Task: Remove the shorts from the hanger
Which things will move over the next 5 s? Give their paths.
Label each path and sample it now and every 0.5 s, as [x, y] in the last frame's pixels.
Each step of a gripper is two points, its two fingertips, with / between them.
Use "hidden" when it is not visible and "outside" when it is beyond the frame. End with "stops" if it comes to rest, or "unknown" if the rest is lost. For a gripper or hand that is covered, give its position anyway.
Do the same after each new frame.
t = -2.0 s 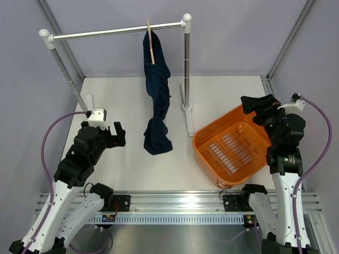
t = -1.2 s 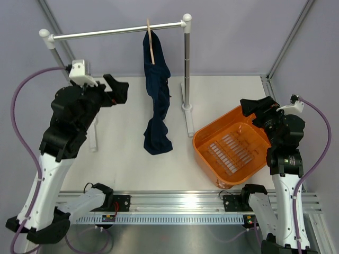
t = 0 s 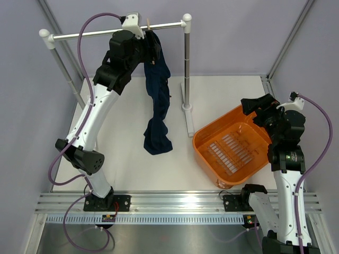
navy blue shorts: [158, 94] [158, 94] [154, 94] [150, 95] [144, 108] [138, 125] [137, 138] [137, 144] stops
beige hanger: [153, 54] [153, 54] [153, 55] [149, 57] [145, 72] [141, 95] [143, 115] [144, 121] stops
robot's left gripper: [145, 47]/[159, 46] [149, 49]/[158, 48] [151, 49]/[152, 49] [148, 49]/[148, 49] [142, 46]/[143, 46] [144, 80]/[144, 80] [149, 106]/[149, 106] [148, 108]/[149, 109] [148, 109]/[149, 109] [147, 111]/[147, 111] [146, 114]/[146, 114]
robot's right gripper: [243, 100]/[256, 109] [244, 100]/[257, 109] [243, 101]/[257, 110] [243, 101]/[257, 110] [241, 101]/[254, 110] [211, 108]/[224, 109] [176, 106]/[190, 104] [167, 102]/[179, 101] [171, 99]/[173, 99] [177, 96]/[178, 96] [186, 91]/[187, 91]

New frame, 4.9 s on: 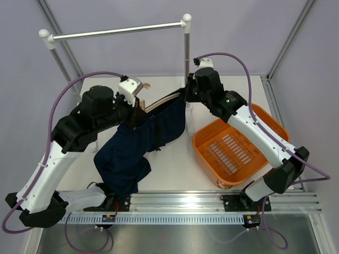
navy blue shorts: [138, 142] [138, 142] [137, 143] [139, 143] [143, 159] [156, 137] [271, 99] [253, 111] [223, 122] [224, 142] [224, 149]
beige hanger: [145, 122] [143, 122] [142, 116] [142, 111] [142, 100] [130, 98] [129, 105] [130, 106] [131, 108] [131, 109] [130, 112]
robot's left gripper: [146, 114]/[146, 114] [145, 114]/[146, 114] [139, 112]/[140, 112] [140, 104]/[141, 104] [141, 93]/[141, 93] [127, 88]/[127, 89] [127, 95]/[127, 95] [129, 97]/[130, 97] [129, 97]/[130, 97] [129, 98]/[130, 98] [130, 101]/[130, 101]
robot's right gripper: [184, 91]/[185, 91] [187, 93]/[187, 93] [182, 97]/[182, 97] [176, 102]/[176, 102] [154, 117]/[155, 117] [174, 85]/[175, 85] [323, 50]/[323, 50] [301, 61]/[302, 61] [248, 71]/[248, 71] [248, 113]/[248, 113] [231, 121]/[243, 125]

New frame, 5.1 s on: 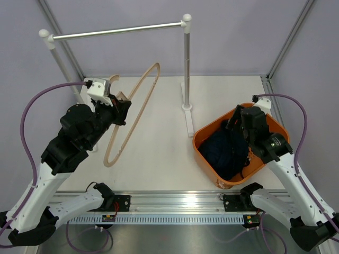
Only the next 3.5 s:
beige hanger: [130, 112] [134, 97] [124, 70] [111, 59] [112, 62] stops
robot's left gripper: [130, 101]/[130, 102] [134, 87]/[134, 87] [123, 54]/[124, 54] [108, 43]/[108, 43] [111, 47]/[111, 47] [110, 50]/[111, 49] [105, 54]/[115, 53] [88, 52]/[105, 49]
robot's right gripper: [230, 120]/[244, 125] [223, 108]/[241, 113] [217, 101]/[234, 105] [213, 98]/[230, 101] [211, 98]/[229, 100] [210, 98]/[228, 101] [210, 98]/[227, 101] [206, 100]/[223, 102]

